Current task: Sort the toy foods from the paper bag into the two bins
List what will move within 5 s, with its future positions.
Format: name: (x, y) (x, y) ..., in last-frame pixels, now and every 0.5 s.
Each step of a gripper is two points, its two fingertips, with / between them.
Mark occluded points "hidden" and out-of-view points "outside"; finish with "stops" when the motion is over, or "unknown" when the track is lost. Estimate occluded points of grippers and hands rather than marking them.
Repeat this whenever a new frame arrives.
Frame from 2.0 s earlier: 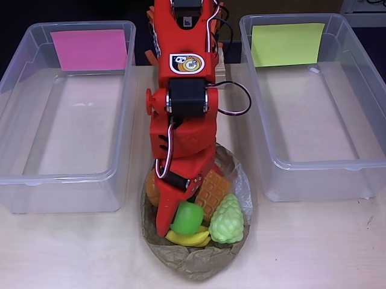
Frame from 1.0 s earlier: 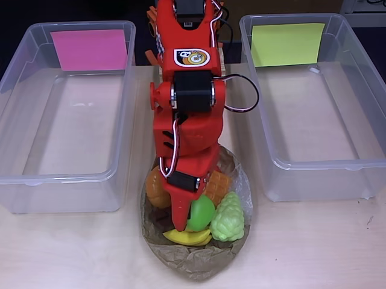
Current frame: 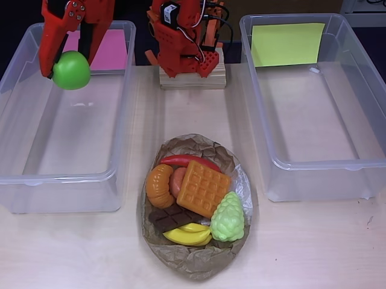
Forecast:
green toy apple: (71, 70) (71, 134) stops
light green toy grapes: (227, 219) (227, 219) (227, 219) (227, 219) (227, 219) (227, 219) (227, 220) (229, 214) (162, 160) (96, 106) (52, 76)
gripper: (80, 73)/(56, 77) (81, 78)/(41, 87) (163, 126)/(146, 147) (196, 165)/(195, 165) (236, 201)/(234, 201) (249, 208)/(207, 214) (251, 225)/(213, 230) (244, 218)/(222, 221) (202, 150)/(180, 151) (123, 94)/(104, 91) (66, 88)/(38, 75)

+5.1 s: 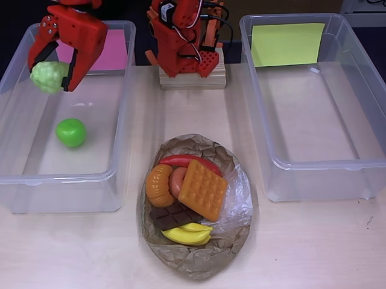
light green toy grapes: (50, 76) (44, 117) (59, 106) stops
orange toy waffle: (203, 190) (203, 190) (203, 190) (203, 190) (209, 195) (212, 196) (212, 196) (210, 197) (222, 199) (223, 183) (224, 145)
brown toy donut: (188, 184) (188, 184) (188, 184) (188, 184) (191, 187) (193, 189) (192, 188) (192, 189) (197, 190) stops
orange toy croissant: (159, 186) (159, 186) (159, 186) (159, 186) (163, 195) (165, 202) stops
dark toy chocolate bar: (176, 216) (176, 216) (176, 216) (176, 216) (183, 221) (188, 225) stops
gripper: (66, 90)/(37, 77) (61, 92)/(20, 73) (133, 121)/(91, 115) (200, 156)/(169, 153) (205, 183)/(175, 179) (203, 178)/(176, 174) (211, 182)/(185, 180) (219, 197)/(186, 197) (216, 199)/(210, 199) (216, 185)/(214, 185) (218, 147)/(216, 147)

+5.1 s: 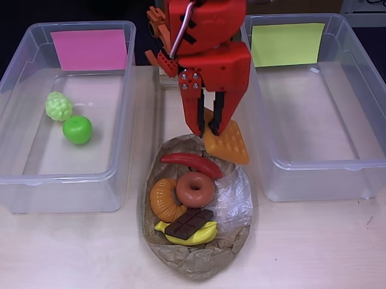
orange toy waffle: (224, 137) (255, 81) (305, 95) (295, 144) stops
dark toy chocolate bar: (189, 223) (189, 223) (189, 223) (189, 223) (189, 223) (189, 223) (189, 223) (189, 223) (186, 226) (193, 218) (197, 214)
gripper: (215, 134)/(213, 135) (244, 74)/(241, 74) (302, 87)/(295, 88) (322, 93)/(295, 98) (263, 147)/(234, 151) (213, 189)/(181, 191) (205, 215)/(184, 208) (207, 238)/(181, 227) (202, 245)/(180, 235) (196, 235)/(193, 234) (199, 194)/(199, 194)

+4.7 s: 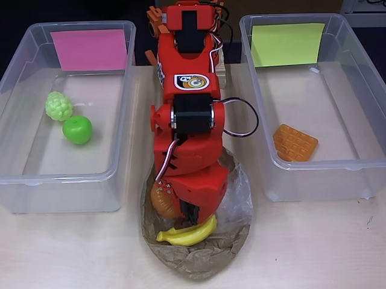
red toy chili pepper: hidden (193, 163) (193, 163) (193, 163) (194, 163) (194, 163) (193, 165) (192, 168) (195, 165) (197, 162) (200, 159)
gripper: (197, 223)/(197, 223) (204, 183)/(204, 183) (222, 205)/(199, 199) (214, 174)/(187, 166) (215, 171)/(190, 178) (214, 147)/(196, 161) (213, 157)/(196, 170) (213, 163)/(197, 177) (206, 151)/(188, 164) (202, 148)/(188, 157) (202, 149)/(201, 150)

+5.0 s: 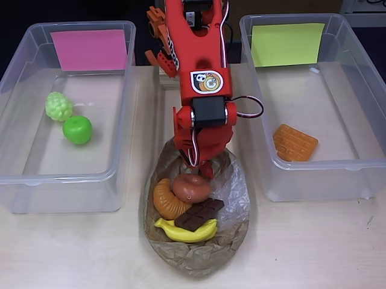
green toy apple: (77, 129) (77, 129) (77, 129) (77, 128) (76, 124) (75, 121) stops
red toy chili pepper: (200, 159) (164, 133) (127, 107) (105, 110) (92, 132) (79, 154) (74, 163) stops
gripper: (202, 149)/(201, 150) (201, 160)/(200, 161) (150, 135)/(148, 136) (82, 78)/(71, 77) (88, 77)/(49, 71) (134, 116)/(102, 118) (190, 161)/(168, 171) (204, 179)/(185, 190) (215, 192)/(201, 207) (213, 177)/(204, 191) (200, 181)/(192, 196)

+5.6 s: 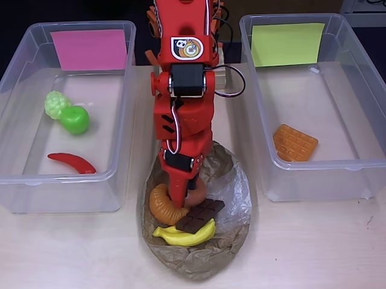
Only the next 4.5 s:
brown toy donut: (188, 191) (199, 183) (213, 150) (260, 89) (296, 79) (298, 102) (301, 92) stops
gripper: (190, 187)/(183, 199) (198, 185)/(196, 189) (208, 152)/(205, 155) (256, 81)/(251, 84) (295, 79)/(289, 80) (299, 81)/(270, 89) (262, 102)/(233, 112) (203, 165)/(172, 178) (197, 192)/(168, 215) (184, 195)/(158, 219)

